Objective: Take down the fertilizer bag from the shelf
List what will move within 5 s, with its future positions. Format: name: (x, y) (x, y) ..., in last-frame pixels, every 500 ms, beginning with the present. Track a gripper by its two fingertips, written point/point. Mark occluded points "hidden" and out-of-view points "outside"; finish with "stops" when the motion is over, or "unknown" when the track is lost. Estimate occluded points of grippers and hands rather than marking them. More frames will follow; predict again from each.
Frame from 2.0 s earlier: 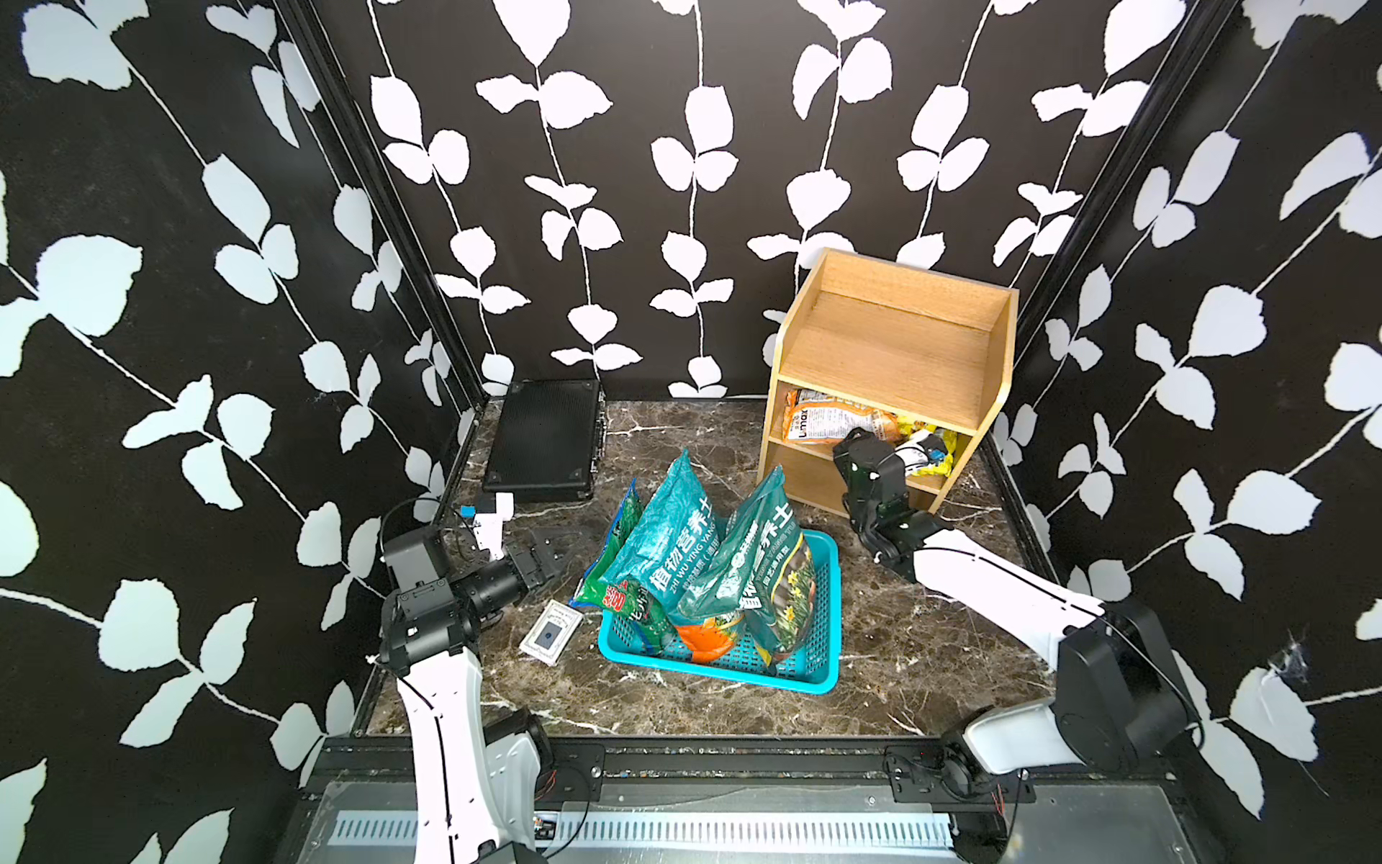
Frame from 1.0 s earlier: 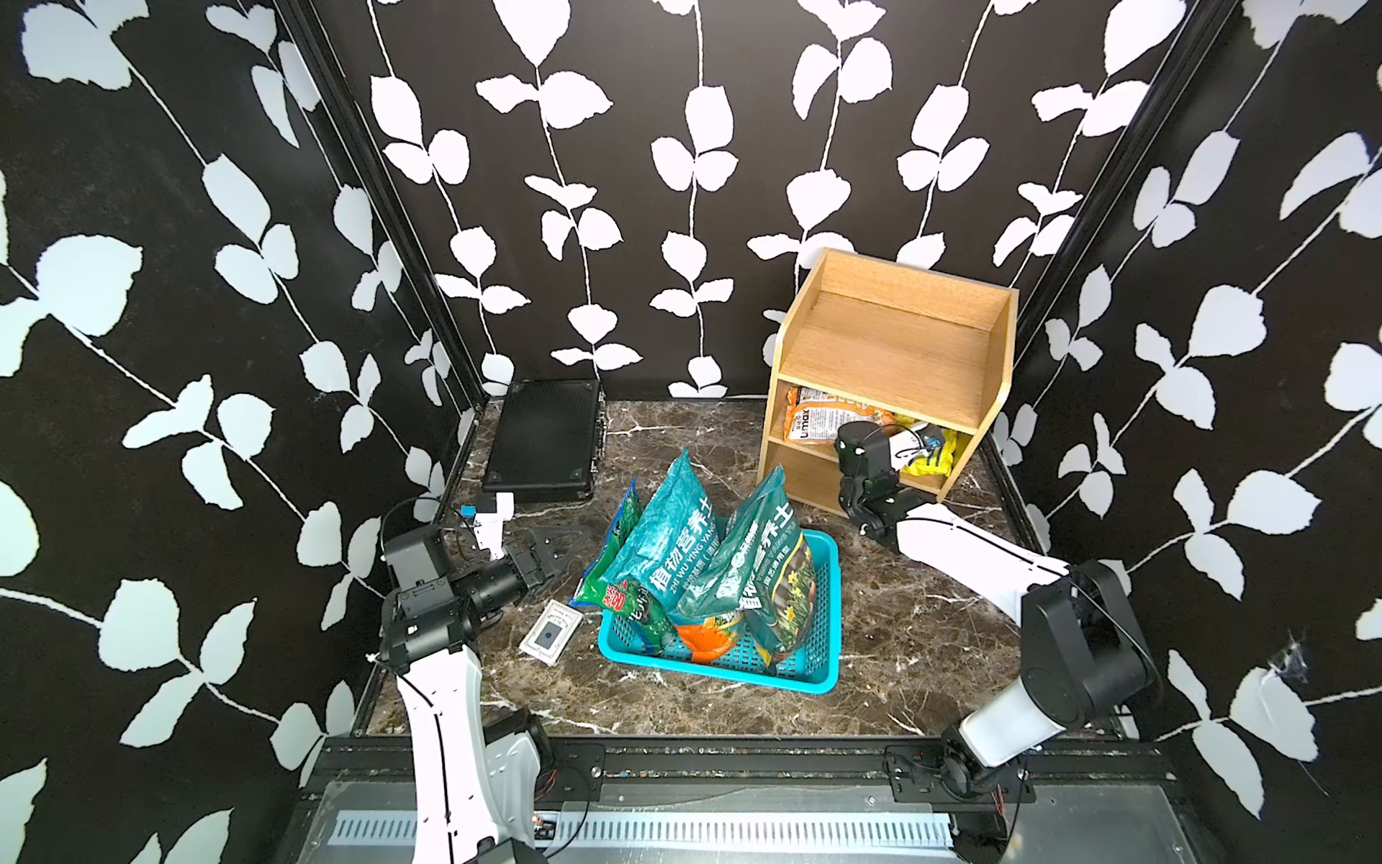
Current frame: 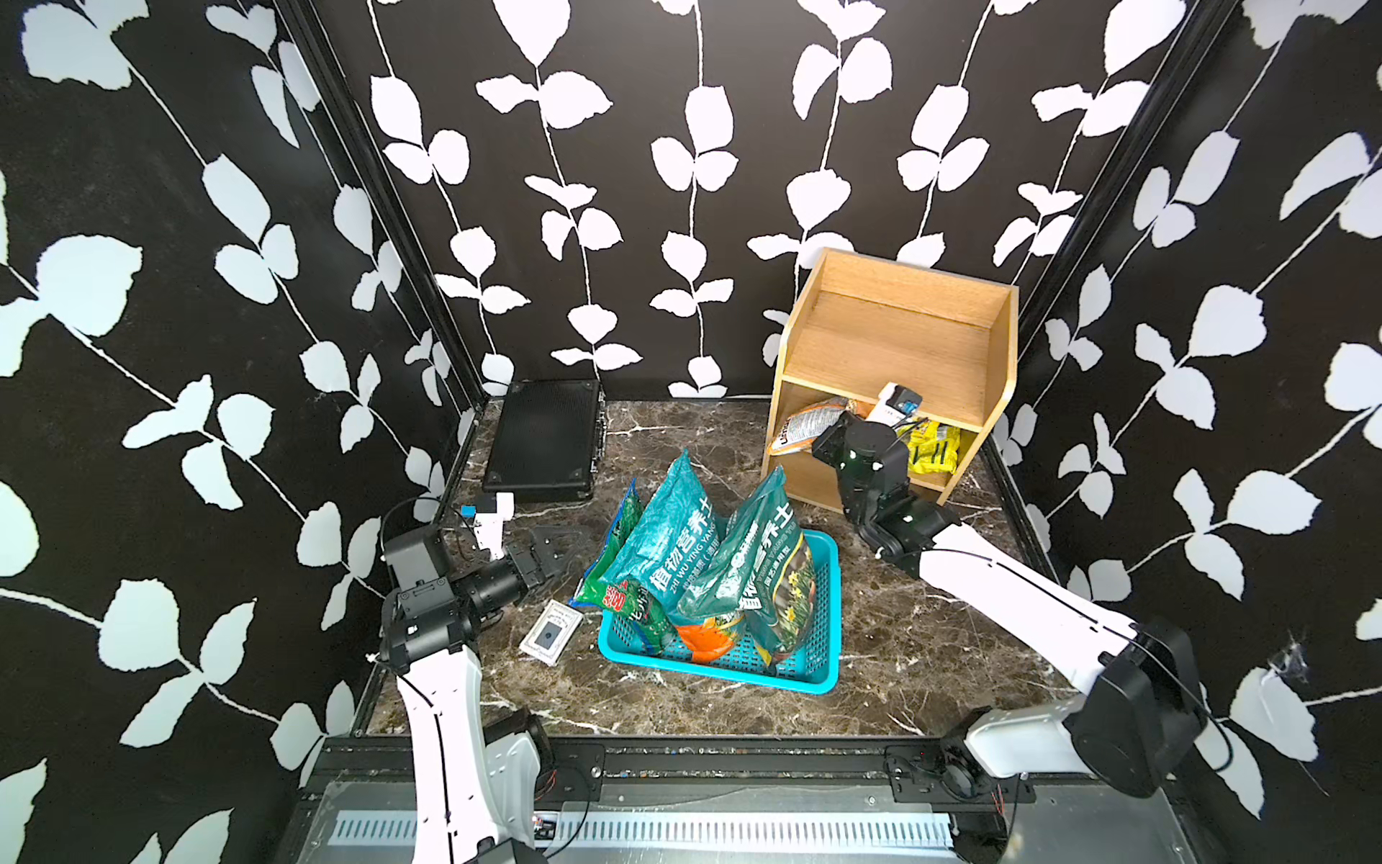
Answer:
orange and white fertilizer bag: (825, 426) (825, 447) (836, 475) (814, 508) (818, 534) (812, 530) (806, 534) (800, 540) (808, 537) stops
robot's right gripper: (843, 413)/(844, 414) (849, 428)/(851, 429) (842, 458)/(844, 458) (817, 487)/(818, 486) (816, 517)/(817, 516) (811, 504)/(812, 505) (807, 503)/(809, 503) (786, 520)/(812, 523) (826, 550)/(865, 552) (820, 552)/(824, 552) (813, 553)/(817, 553)

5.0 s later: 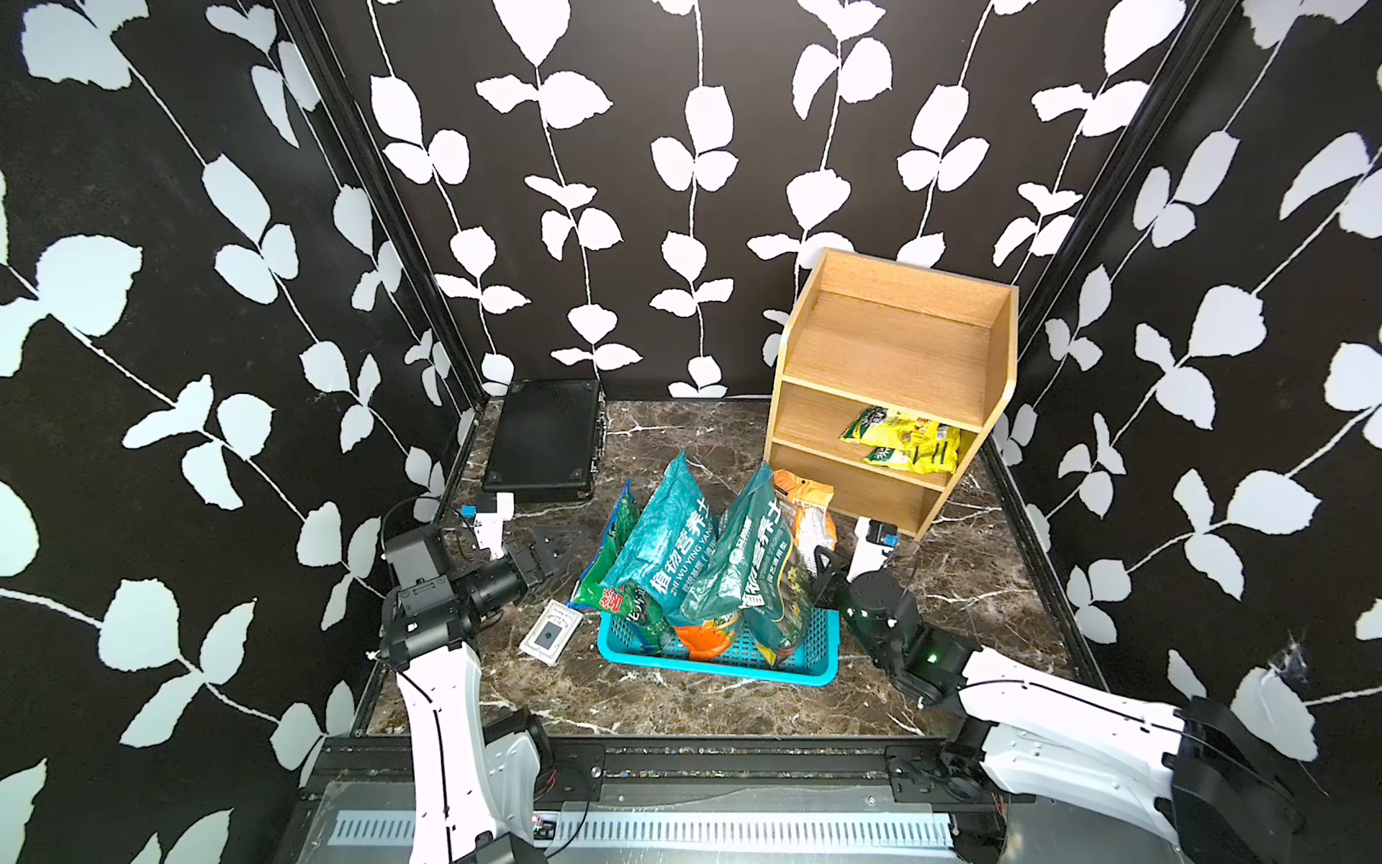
robot's right gripper: (814, 553)/(818, 553) (806, 554)/(809, 555) (778, 550)/(801, 556) (826, 555)/(873, 560) (859, 487)/(898, 507) (859, 469)/(893, 485) (906, 473)/(947, 501) (911, 475)/(947, 503) (919, 460)/(948, 485) (925, 456)/(926, 457) (920, 456)/(947, 491)

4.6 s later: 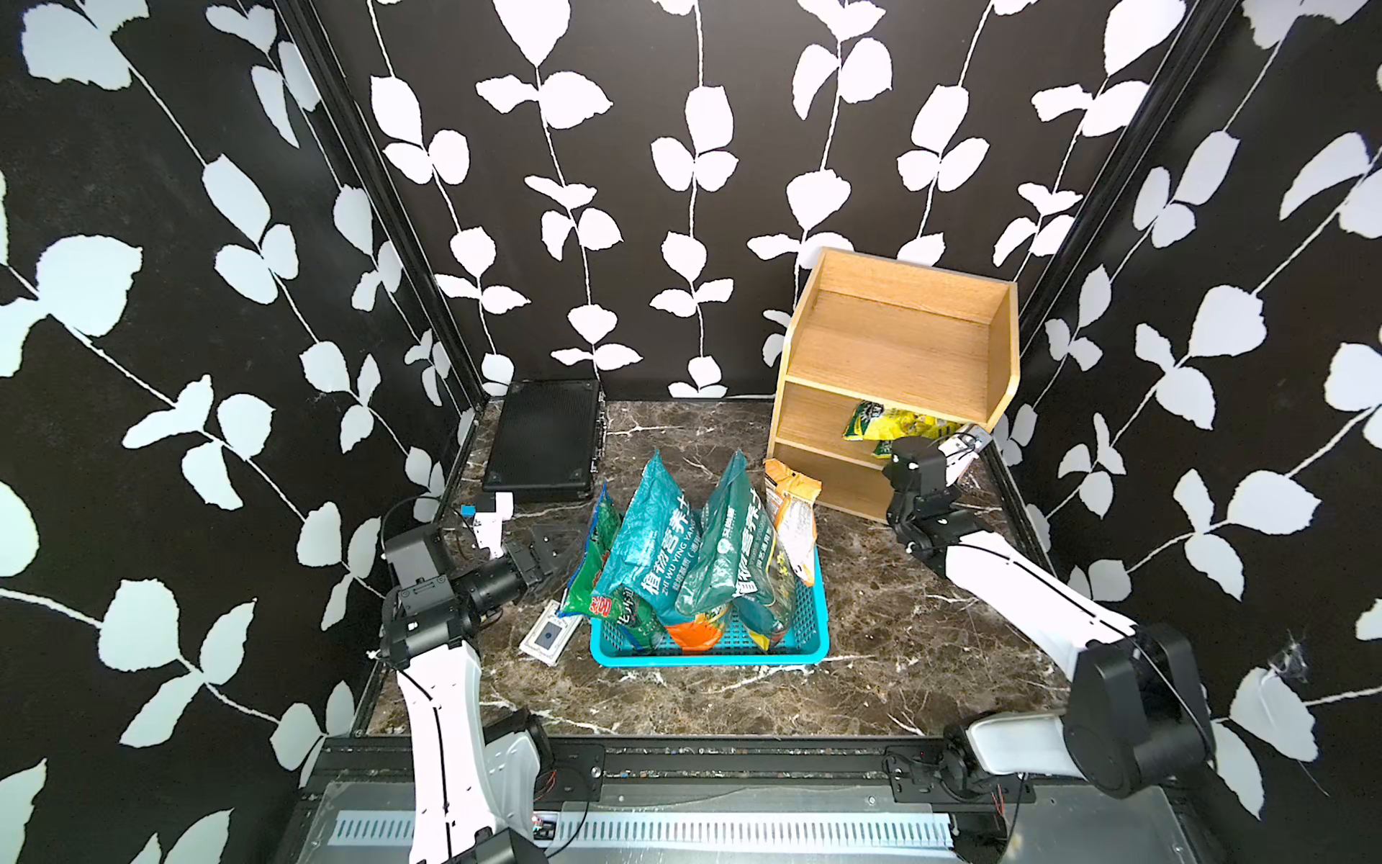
robot's right gripper: (925, 449)/(938, 459) (915, 457)/(941, 492) (914, 446)/(935, 480) (922, 442)/(940, 481) (928, 445)/(945, 482) (921, 438)/(937, 472) (927, 430)/(946, 469) (912, 422)/(932, 456) (920, 428)/(941, 462) (934, 444)/(935, 445) (942, 436)/(943, 438)

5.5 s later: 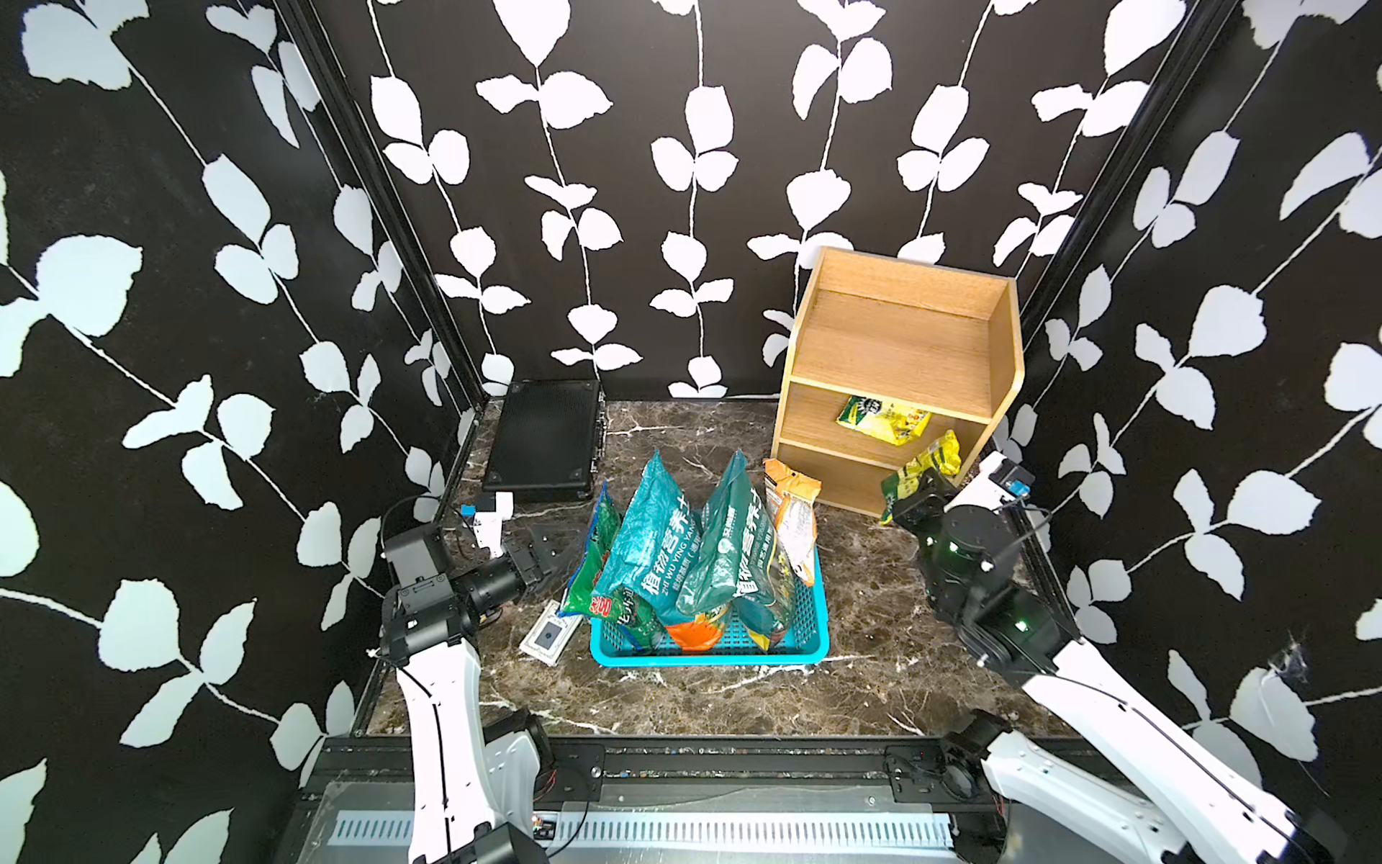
yellow fertilizer bag: (920, 475) (846, 518) (812, 568) (782, 613) (746, 622) (741, 624) (770, 601) (771, 613) (762, 606) stops
robot's left gripper: (570, 551)/(586, 529) (570, 551)/(586, 529) (570, 551)/(586, 529) (570, 551)/(586, 529) (570, 551)/(585, 529) (570, 551)/(585, 529) (569, 551)/(584, 529) (572, 559)/(594, 546) (610, 608)/(634, 624) (730, 620)/(765, 649) (758, 661)/(783, 680)
robot's right gripper: (928, 470)/(929, 471) (855, 509)/(857, 509) (822, 568)/(822, 567) (798, 615)/(798, 613) (761, 614)/(761, 612) (747, 598)/(747, 596) (786, 585)/(787, 583) (793, 591)/(794, 589) (769, 579)/(770, 577) (772, 562)/(774, 561) (777, 572)/(778, 571)

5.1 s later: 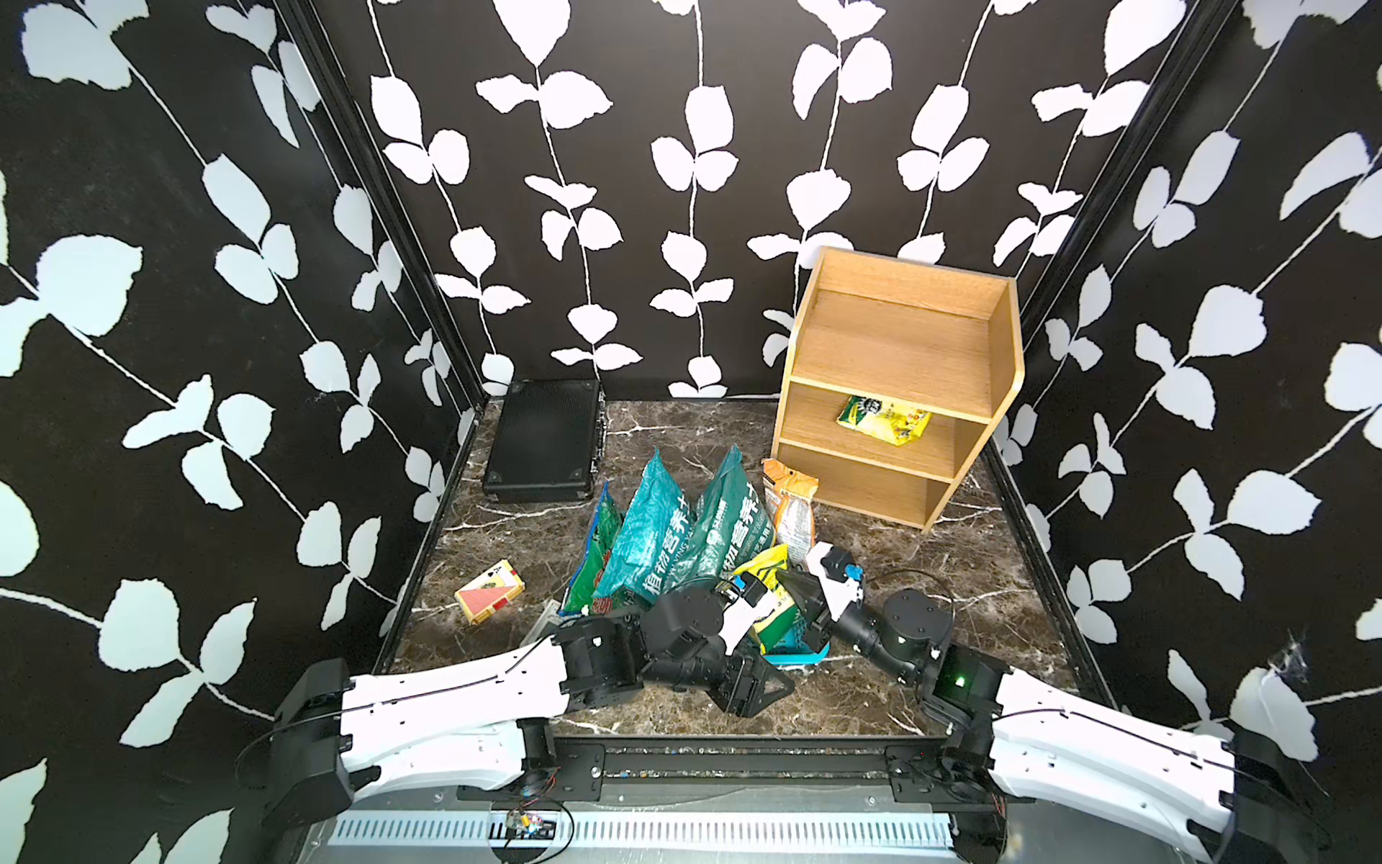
yellow fertilizer bag: (767, 598) (773, 606) (779, 613) (785, 621) (778, 624) stops
robot's left gripper: (763, 661)/(791, 685) (765, 639)/(799, 664) (741, 627)/(776, 646) (722, 614)/(761, 640) (683, 603)/(725, 635) (610, 599)/(655, 627) (564, 576)/(627, 590) (565, 554)/(630, 562) (560, 548)/(619, 544) (572, 549)/(630, 547) (572, 550)/(630, 547)
robot's right gripper: (777, 574)/(778, 573) (780, 588)/(781, 587) (777, 600)/(778, 599) (799, 619)/(800, 618) (780, 620)/(790, 611) (795, 621)/(822, 601) (854, 591)/(908, 580) (883, 518)/(947, 531) (858, 473)/(914, 484) (865, 445)/(909, 466) (885, 424)/(907, 460)

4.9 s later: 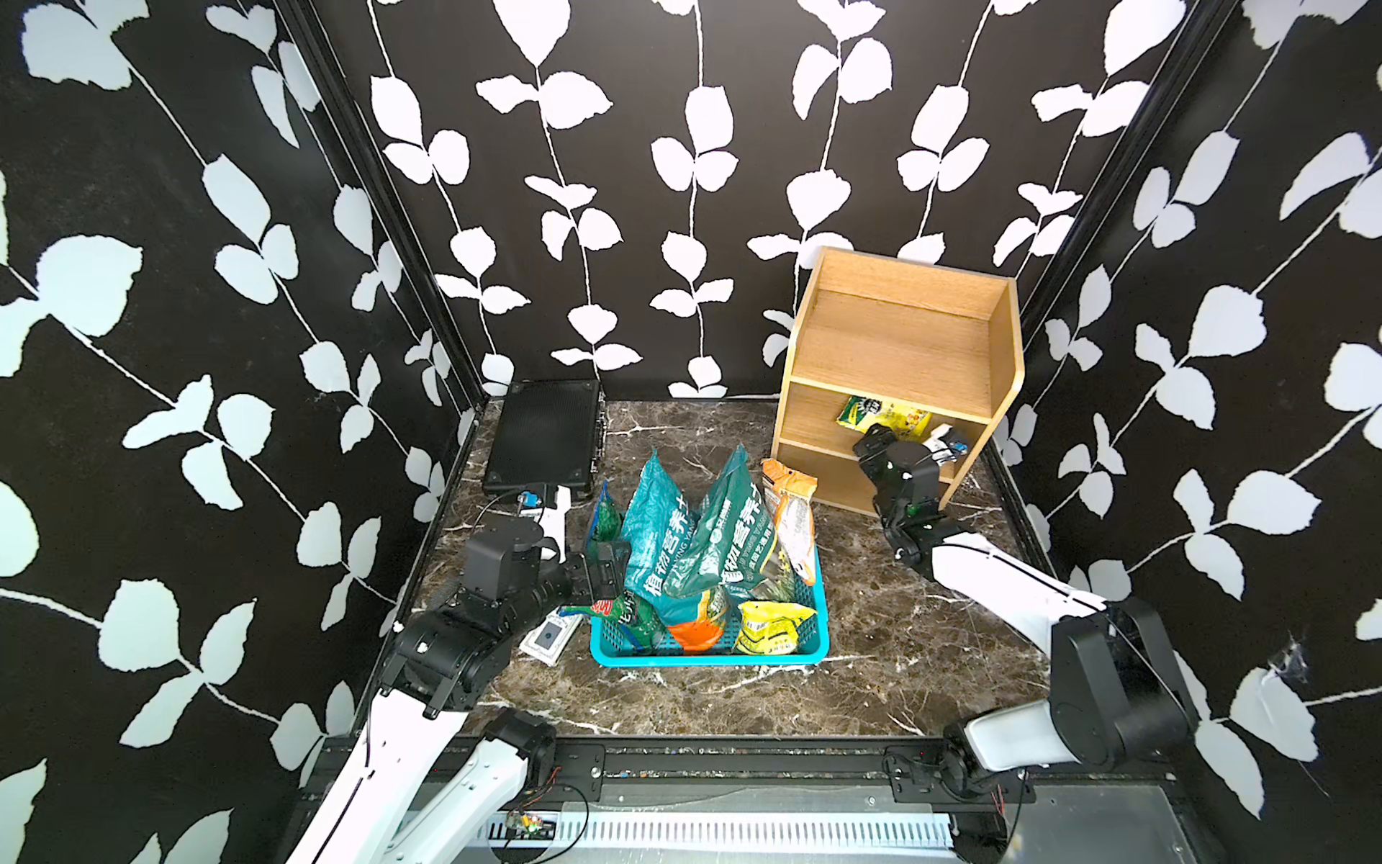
robot's right gripper: (875, 426)/(901, 460) (912, 424)/(921, 467) (924, 412)/(922, 448) (908, 401)/(907, 432) (894, 415)/(898, 449) (892, 414)/(902, 451) (867, 436)/(878, 467) (872, 416)/(884, 449) (871, 411)/(885, 443) (873, 422)/(876, 431) (878, 429)/(879, 431)

